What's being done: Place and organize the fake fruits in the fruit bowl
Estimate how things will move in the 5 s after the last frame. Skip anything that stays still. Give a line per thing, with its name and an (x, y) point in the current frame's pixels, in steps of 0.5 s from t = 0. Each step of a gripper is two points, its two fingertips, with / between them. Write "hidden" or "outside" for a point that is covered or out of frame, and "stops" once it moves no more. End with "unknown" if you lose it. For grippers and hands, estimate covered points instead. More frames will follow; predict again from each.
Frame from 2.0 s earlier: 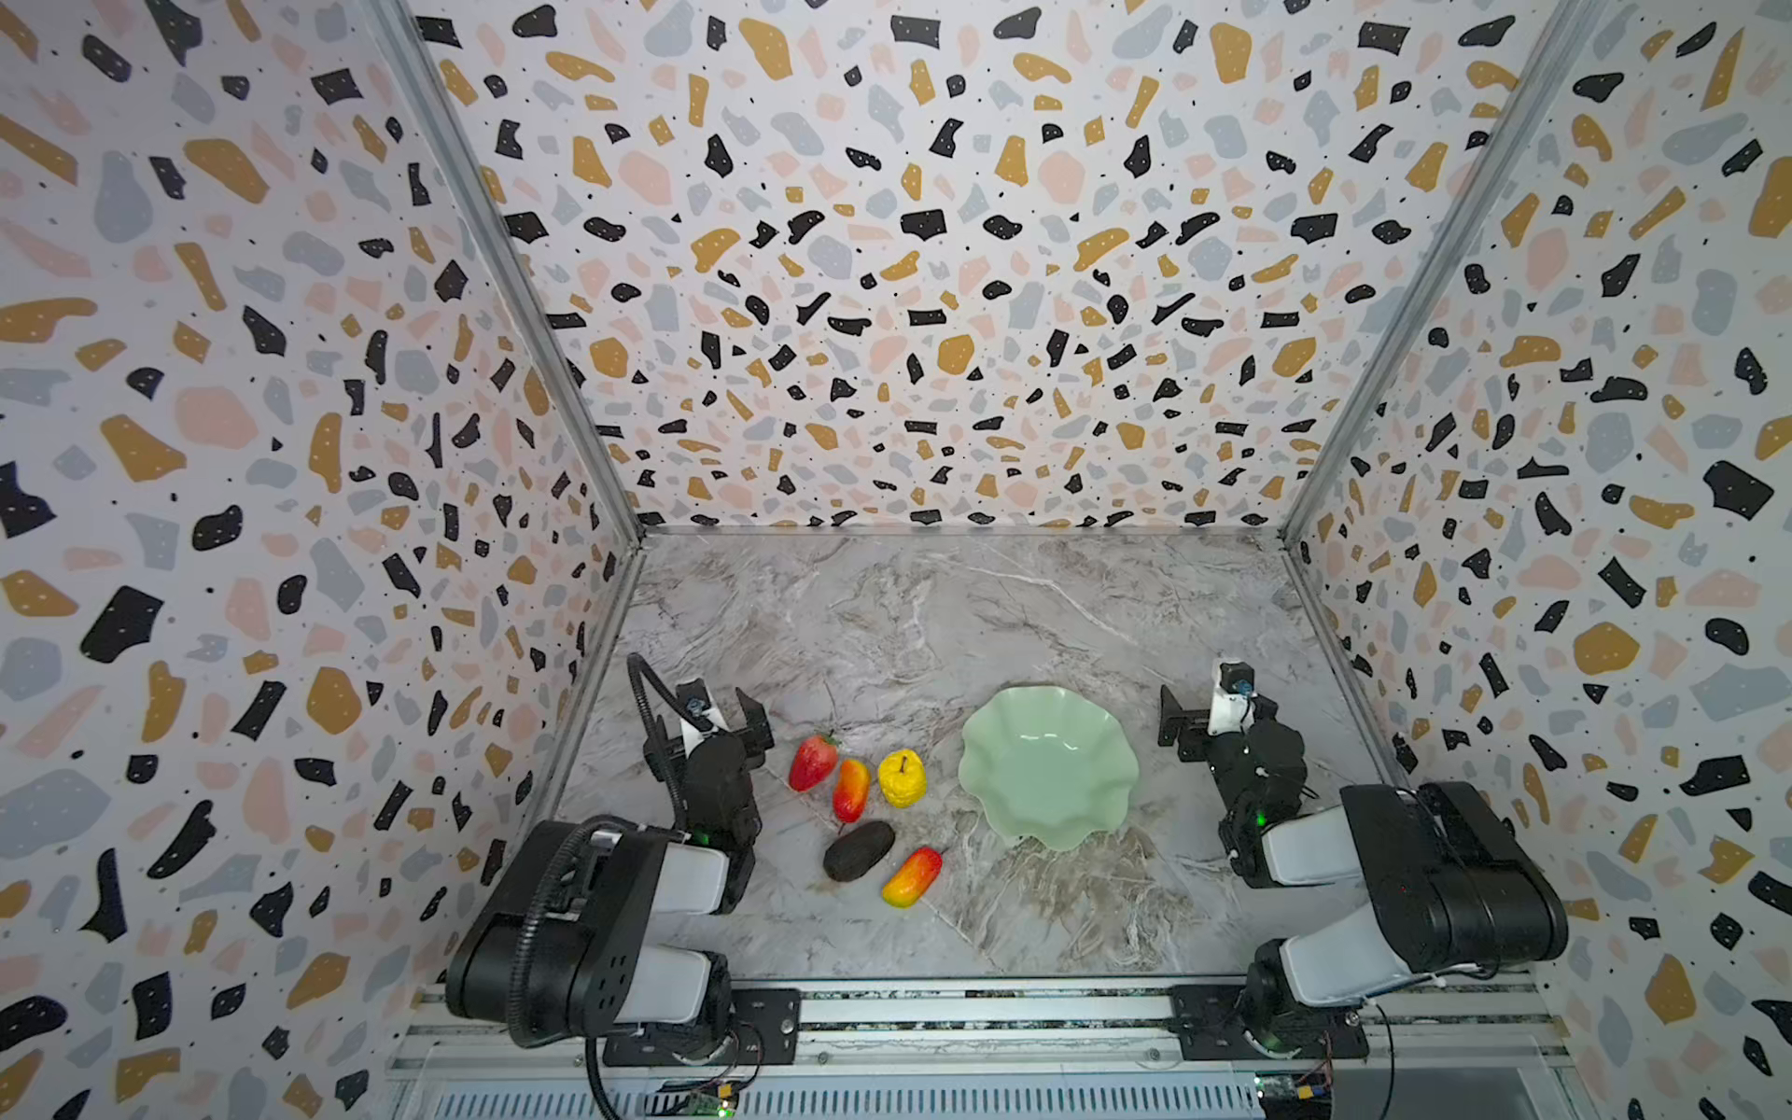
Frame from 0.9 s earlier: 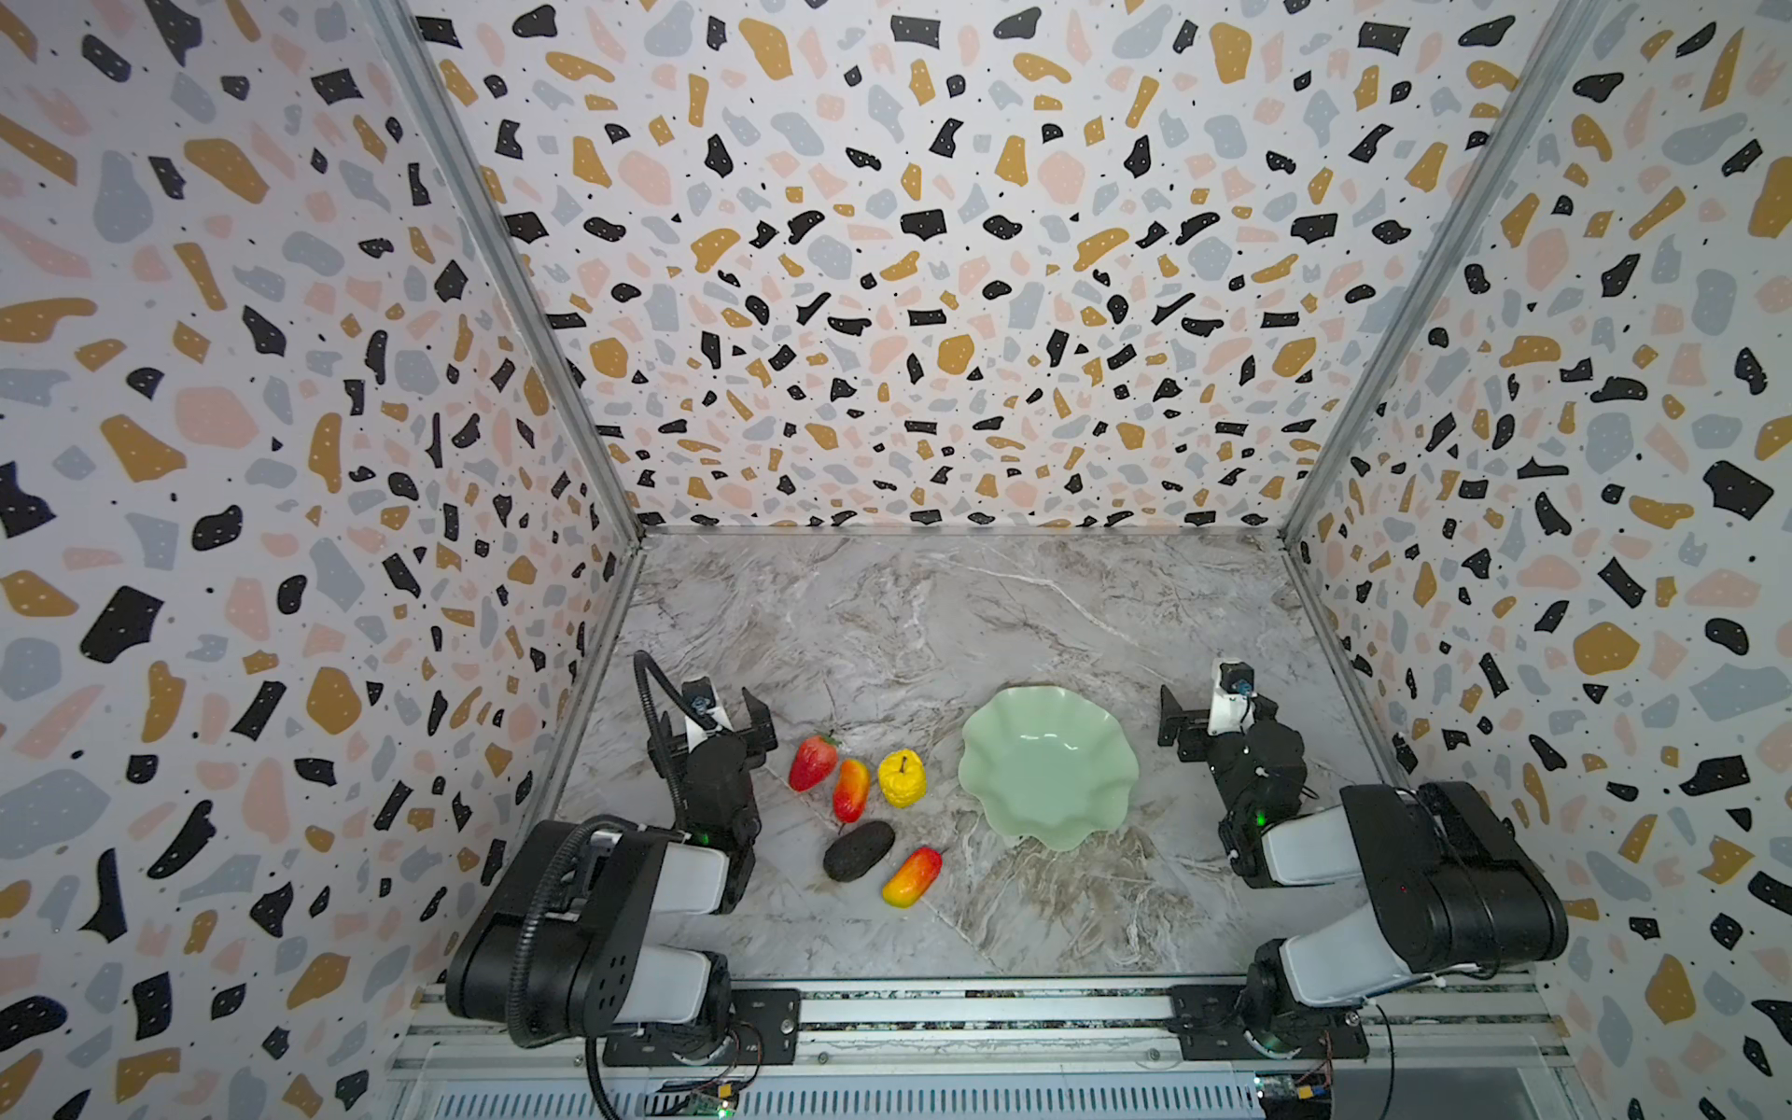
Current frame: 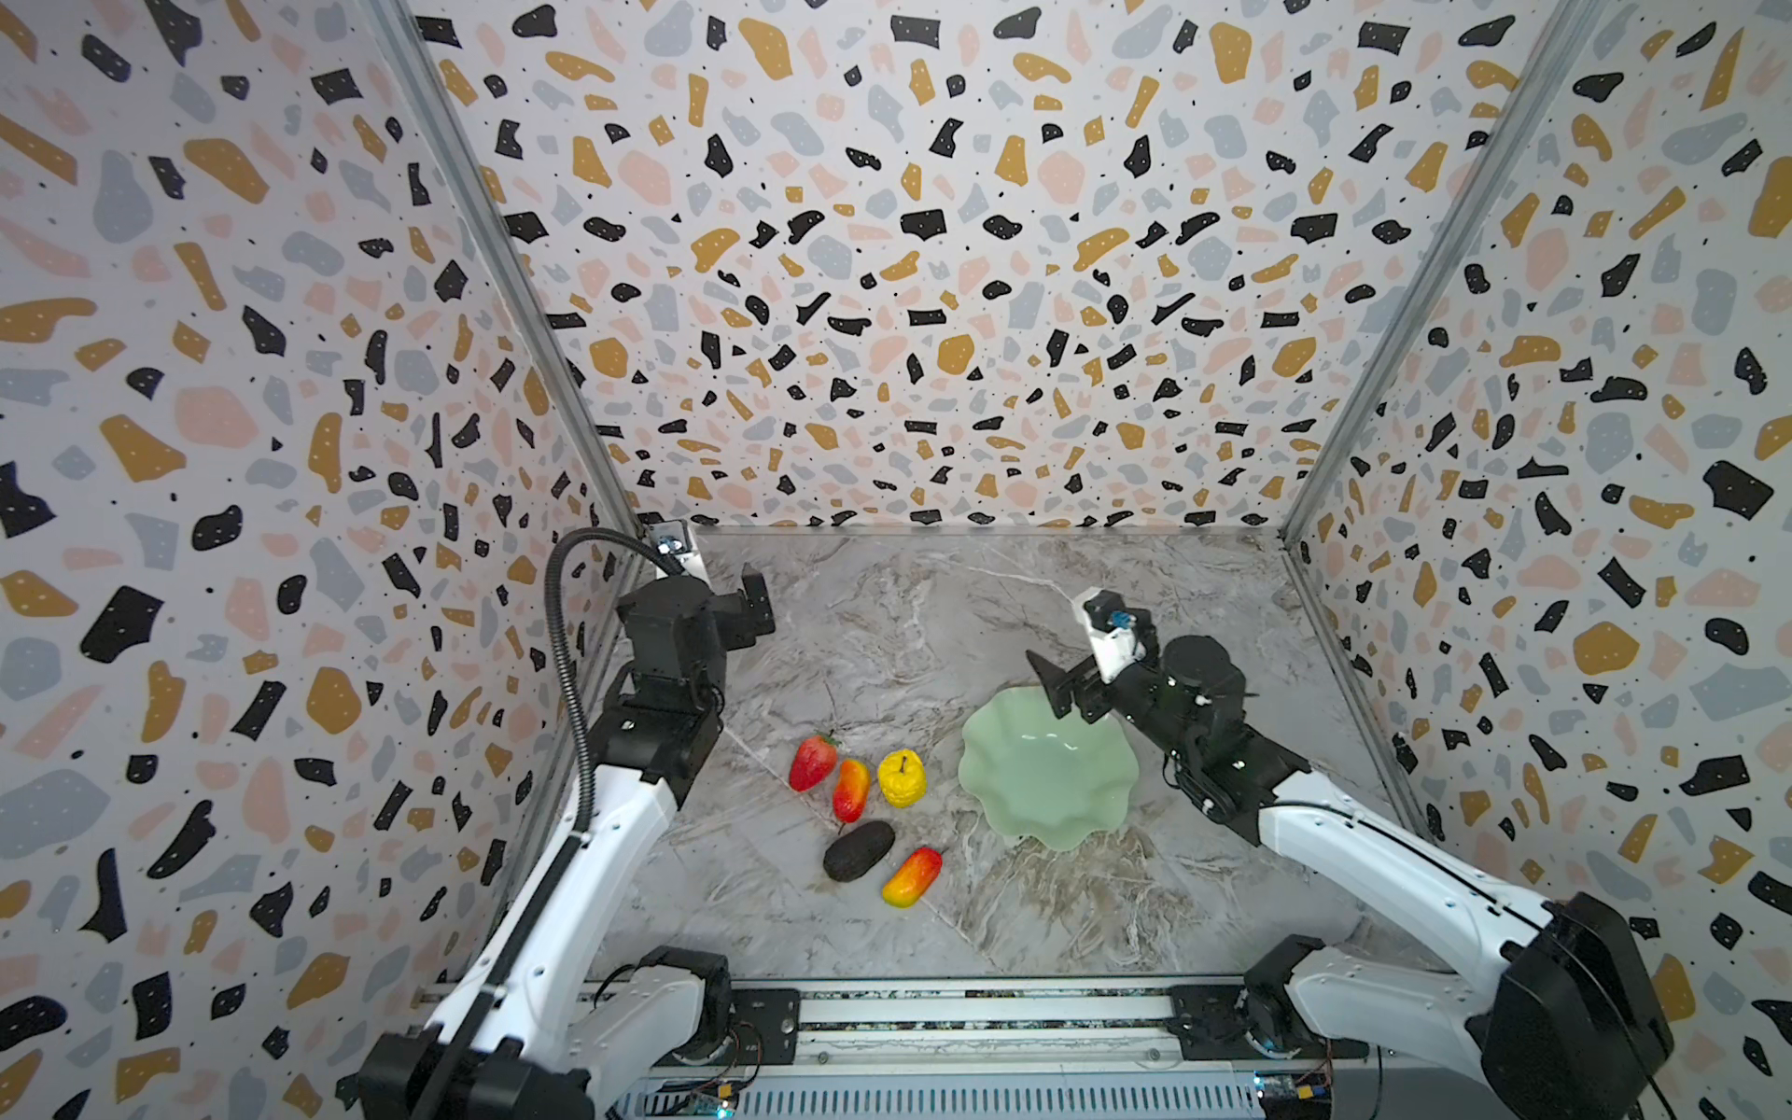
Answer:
dark avocado: (860, 848) (860, 848) (860, 848) (855, 850) (846, 854) (846, 832) (1016, 722) (1050, 759) (1053, 762) (1053, 753) hidden
robot's left gripper: (655, 581)/(740, 566) (657, 606)/(750, 607) (673, 627)/(763, 633) (687, 637)/(773, 644) (700, 641)/(783, 649) (709, 642)/(790, 651) (716, 640)/(796, 651) stops
robot's right gripper: (1031, 657)/(1091, 615) (880, 849)/(879, 769) (859, 878)/(853, 831) (852, 883)/(846, 828) (849, 876)/(845, 840) (852, 846)/(851, 812) (1012, 736)/(1029, 711) (1045, 772)/(1064, 752) (1050, 777)/(1073, 755) (1039, 761)/(1078, 724) (934, 751)/(971, 691)

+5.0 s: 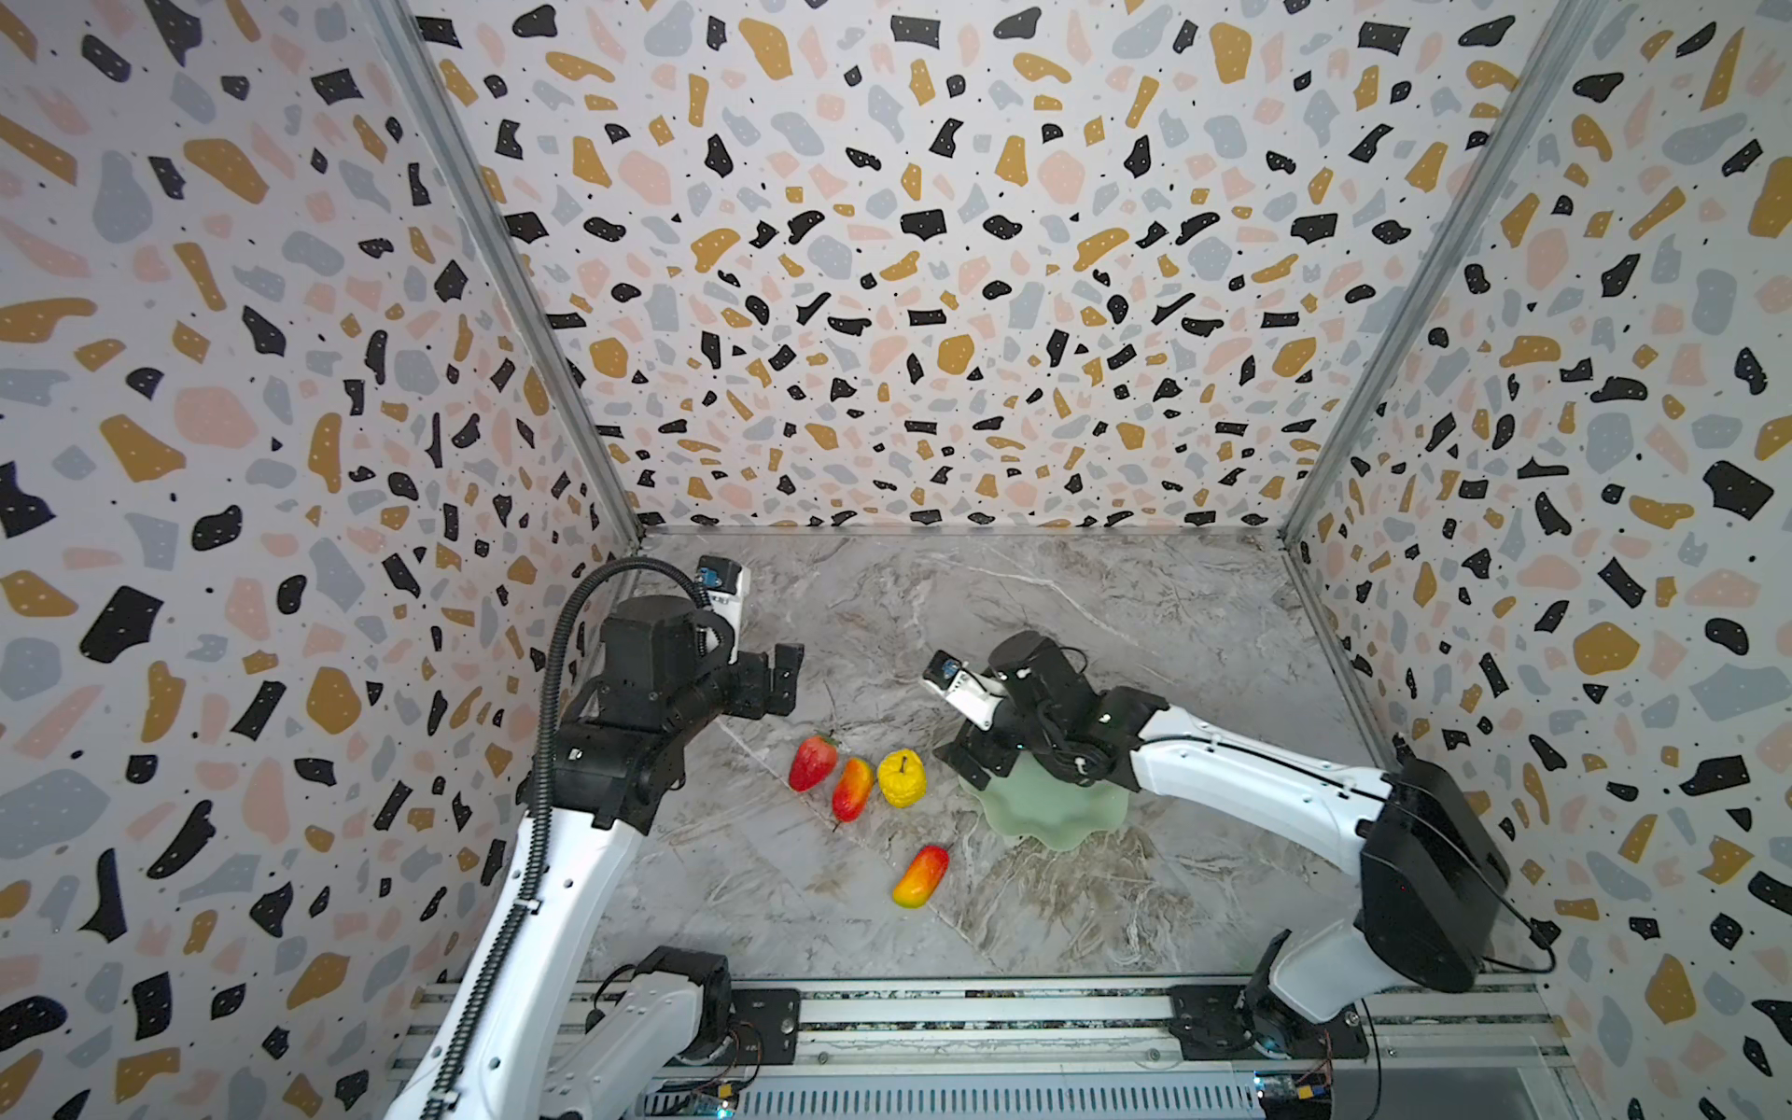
yellow apple: (902, 776) (902, 776) (902, 776) (907, 764) (958, 735) (1023, 746) stops
robot's right gripper: (934, 751)/(971, 691) (875, 794)/(904, 735) (878, 787)/(897, 747) (885, 778)/(901, 745) (953, 700)/(974, 669) (1005, 752)/(1026, 725) (995, 762)/(1015, 737) (985, 750)/(1005, 726) (974, 748)/(1009, 699) (873, 773)/(892, 704) (829, 803)/(853, 744)

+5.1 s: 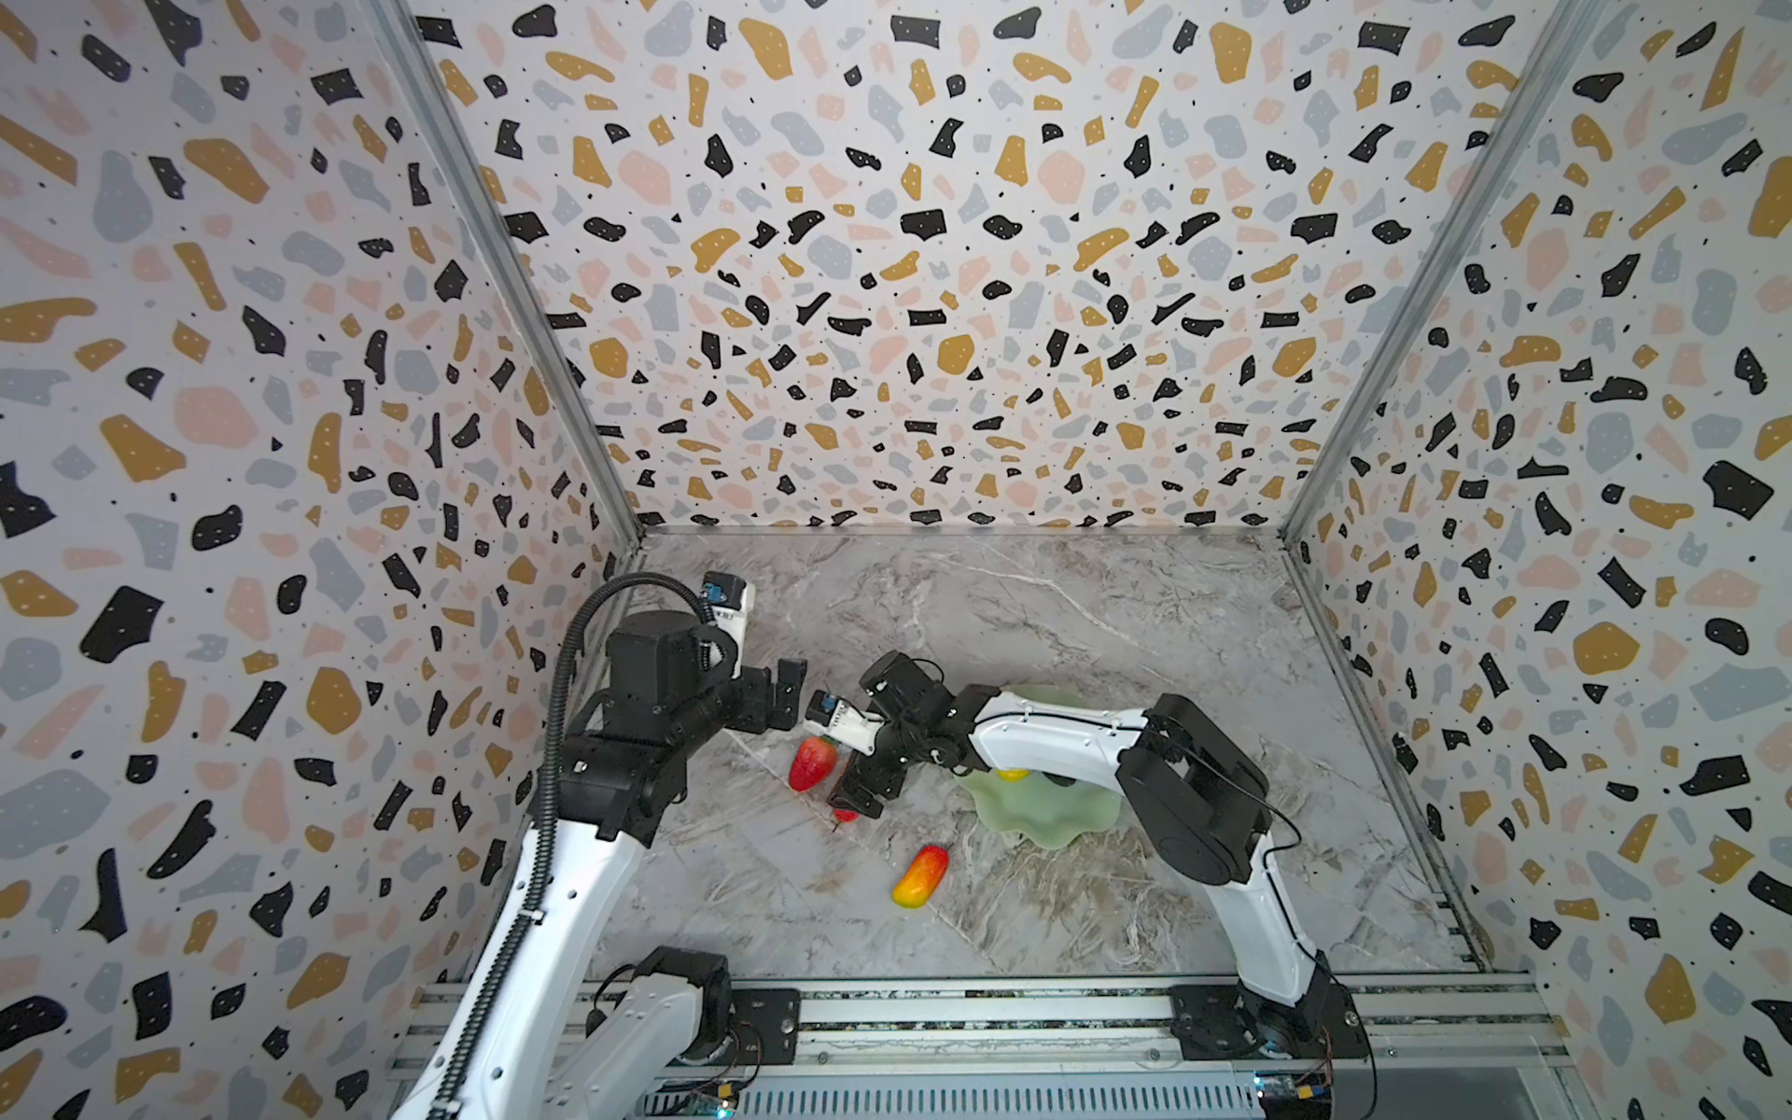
red-orange mango: (851, 790) (854, 783) (860, 767) (912, 764) (991, 760) (1015, 770) (1005, 788) (1005, 790) hidden hidden hidden
robot's right gripper: (827, 800)/(852, 743) (833, 796)/(861, 742) (850, 784)/(866, 754) (860, 768)/(871, 748) (994, 731)/(1010, 711) (1003, 774)/(1019, 756) (989, 800)/(1003, 781) (989, 802)/(1008, 778) (984, 791)/(1026, 738) (915, 854)/(926, 778) (903, 921)/(888, 847)

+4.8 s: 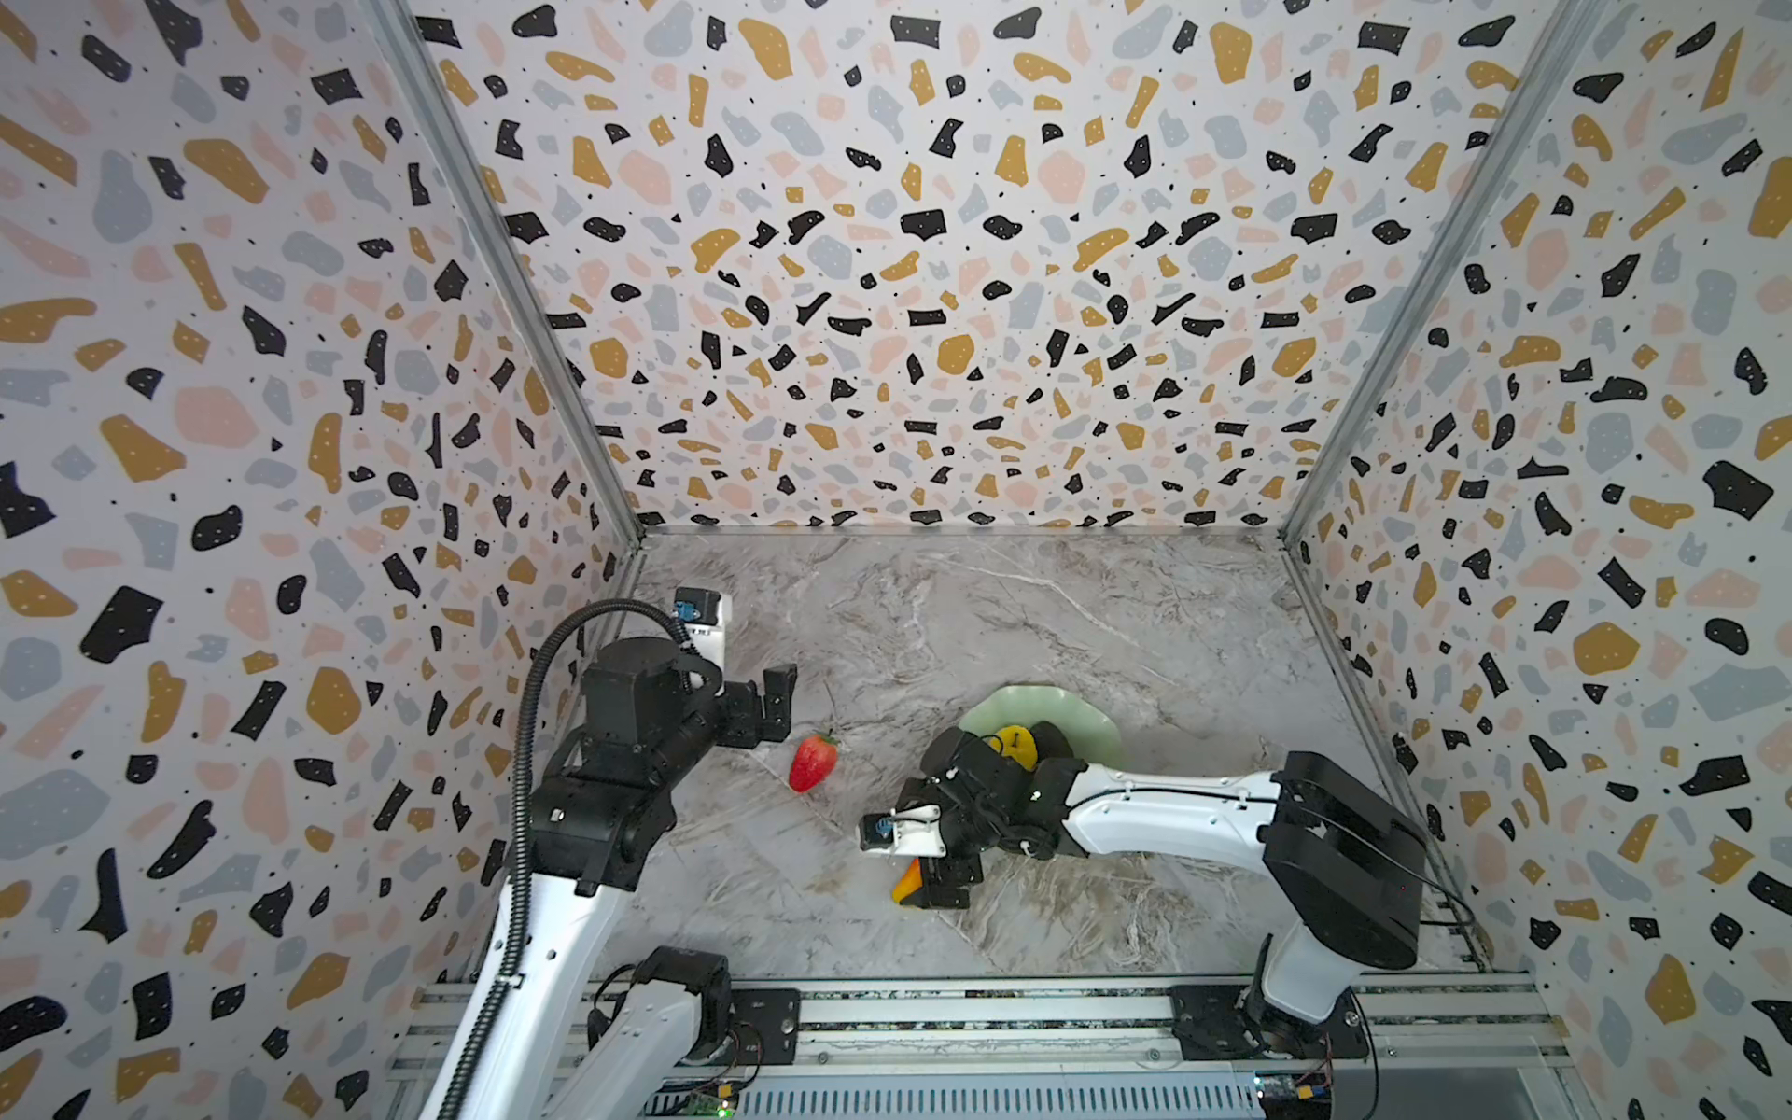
red-yellow mango: (921, 874) (921, 880) (927, 866) (979, 794) (1061, 730) (1078, 746) (1080, 767) stops
robot's right gripper: (900, 899)/(894, 819) (910, 922)/(894, 859) (909, 892)/(903, 865) (924, 818)/(922, 789) (1048, 710)/(1065, 692) (1060, 726)/(1078, 714) (1051, 730)/(1086, 708) (933, 753)/(957, 683) (858, 792)/(840, 722) (826, 786)/(809, 723) (814, 773)/(806, 730)

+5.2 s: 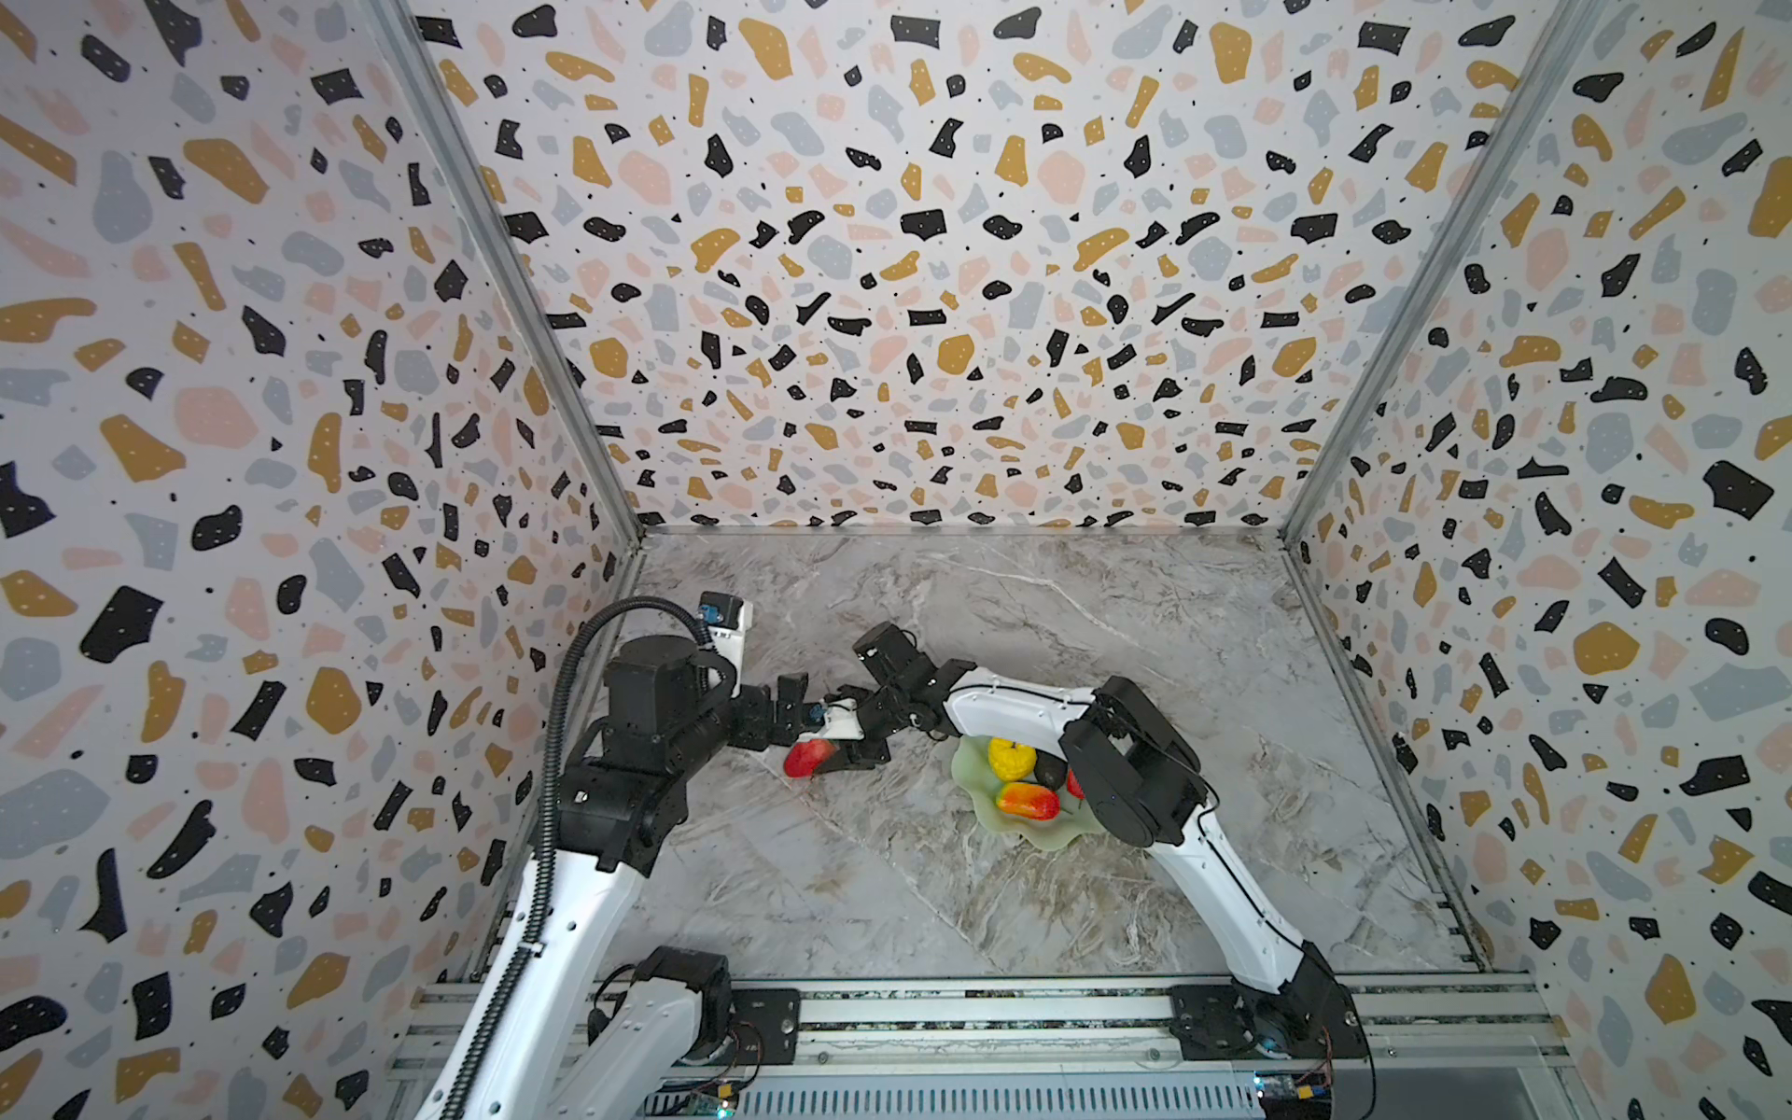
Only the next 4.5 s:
red strawberry: (809, 756) (856, 725) (976, 708) (1051, 752) (1075, 809) hidden hidden hidden hidden (1075, 801)
robot's left gripper: (728, 661)/(806, 674) (730, 657)/(807, 670) (732, 646)/(809, 660) (734, 640)/(811, 656) (735, 638)/(812, 655) (734, 636)/(811, 653) (734, 636)/(811, 653) (734, 636)/(811, 653) (706, 622)/(785, 619) (660, 723)/(735, 700)
robot's right gripper: (814, 772)/(808, 735) (853, 749)/(851, 724) (996, 710)/(1011, 688) (1058, 782)/(1078, 768) (1065, 821)/(1086, 810) (1066, 813)/(1088, 801) (1065, 799)/(1088, 786) (1040, 771)/(1089, 742) (1159, 652)/(1234, 647) (1183, 697)/(1256, 703)

